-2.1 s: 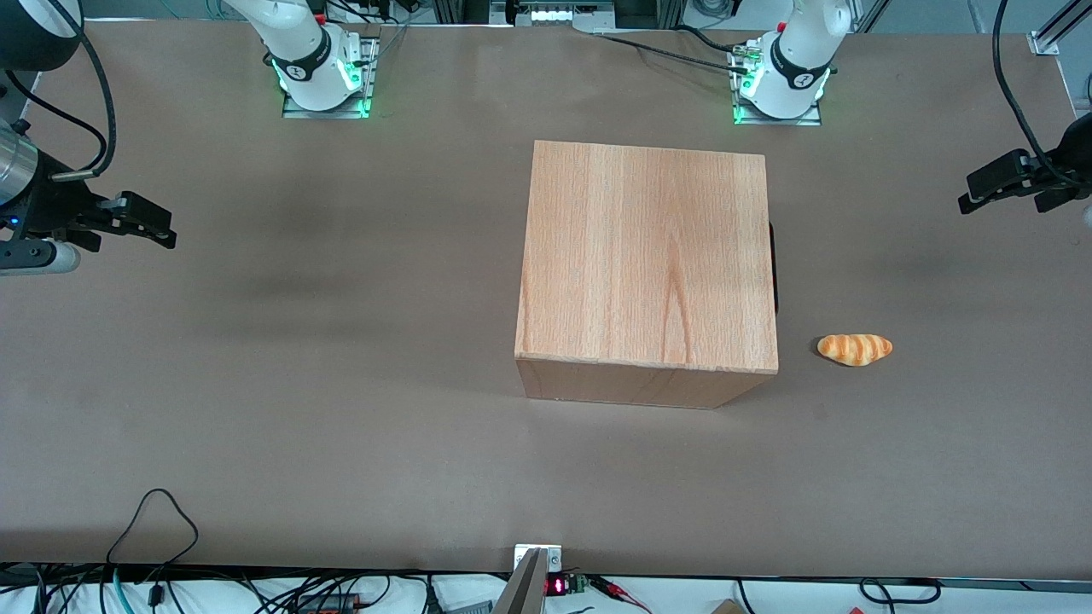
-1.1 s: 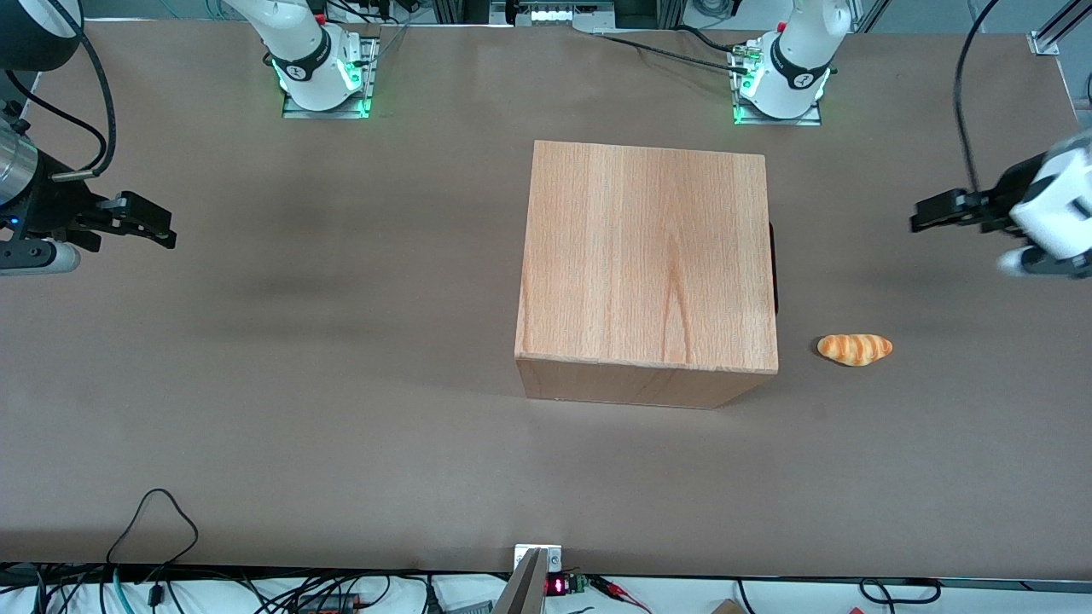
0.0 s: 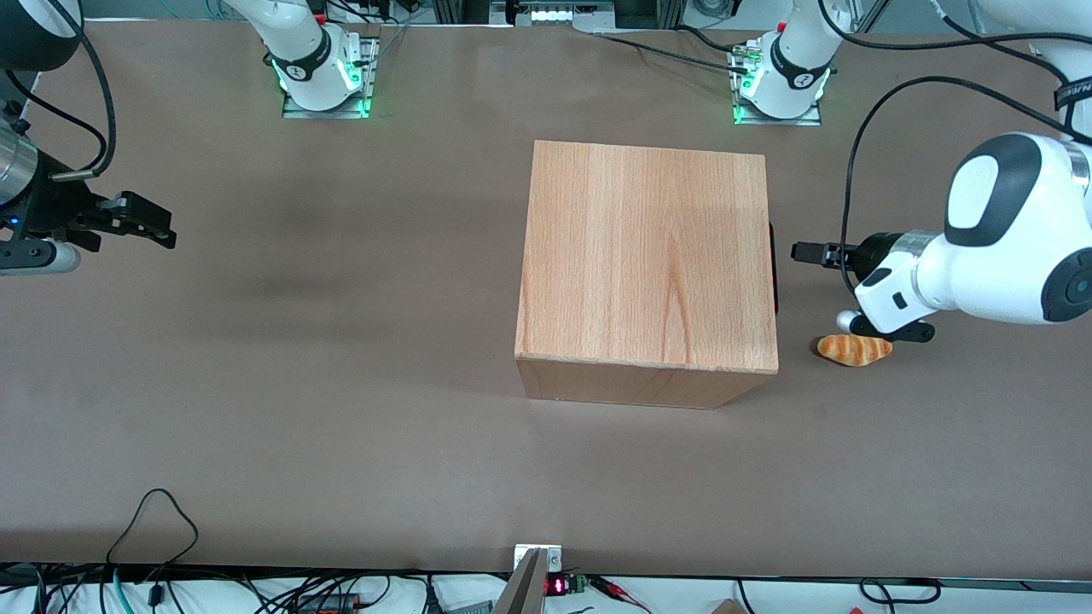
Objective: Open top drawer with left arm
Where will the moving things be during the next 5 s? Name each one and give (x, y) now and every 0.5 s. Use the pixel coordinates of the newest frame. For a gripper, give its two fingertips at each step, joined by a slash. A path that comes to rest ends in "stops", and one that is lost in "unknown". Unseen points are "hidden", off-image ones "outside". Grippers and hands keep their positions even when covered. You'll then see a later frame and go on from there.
wooden top drawer with black handle: (662, 273) (662, 273) (662, 273) (662, 273) (662, 273) (662, 273) (664, 273) (671, 273) (698, 274) (730, 277) (767, 279)
gripper: (796, 251)/(845, 258) (786, 258)/(831, 263) (773, 260)/(817, 265) (769, 266)/(813, 271) (761, 270)/(804, 275) (758, 275)/(800, 280) (757, 276)/(800, 281) (765, 281)/(807, 284) (800, 295)/(841, 293) (825, 299)/(864, 294) (864, 303)/(900, 293)

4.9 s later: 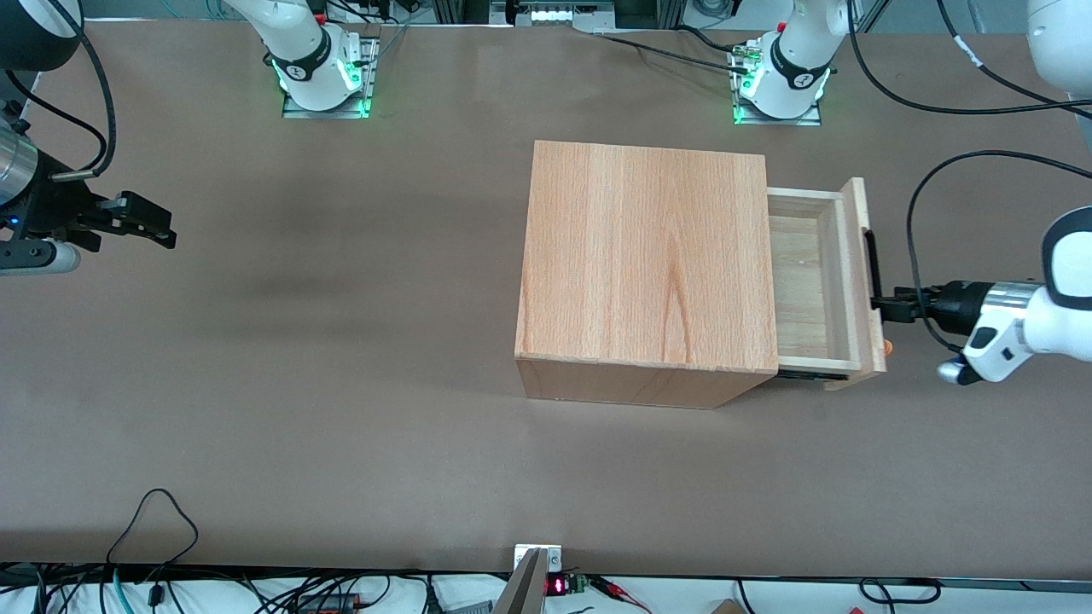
wooden top drawer with black handle: (761, 278) (800, 281) (806, 281) (814, 281) stops
gripper: (856, 302)/(893, 294) (895, 304)/(929, 291) (900, 305)/(934, 292) (905, 305)/(939, 293) (910, 306)/(944, 295) (912, 306)/(945, 295) (912, 308)/(945, 297) (913, 310)/(946, 301) (915, 310)/(946, 302) (920, 311)/(952, 305) (924, 306)/(955, 304)

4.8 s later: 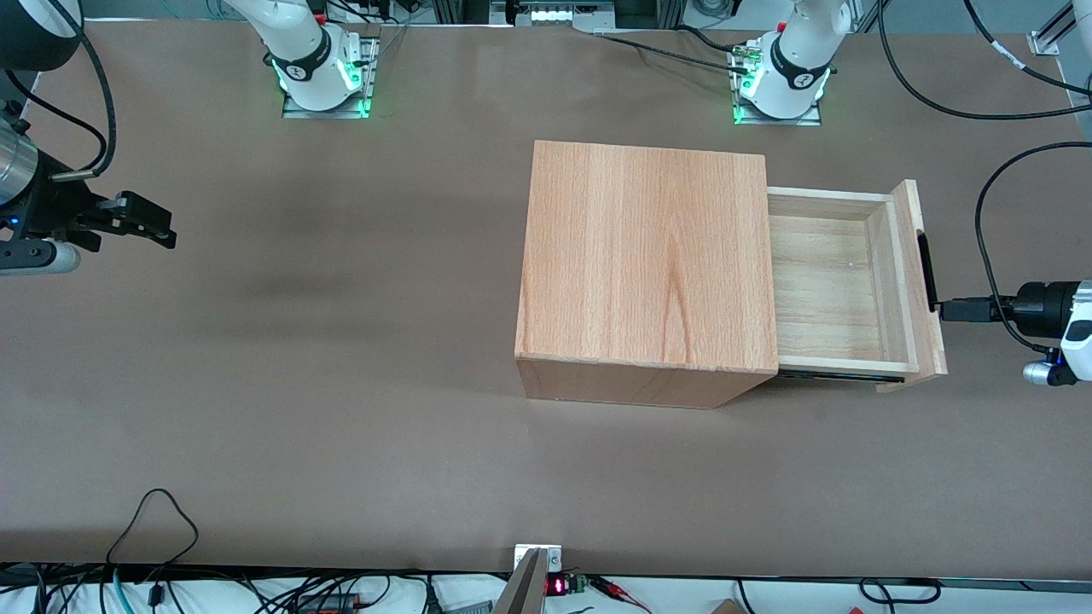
gripper: (921, 309)/(952, 305) (935, 301)/(967, 299) (975, 293)/(1021, 295) (970, 249)/(1035, 256) (984, 218)/(1055, 216) (954, 214)/(1027, 216) (959, 198)/(1033, 199) (953, 193)/(1025, 193) (949, 191)/(1019, 190) stops

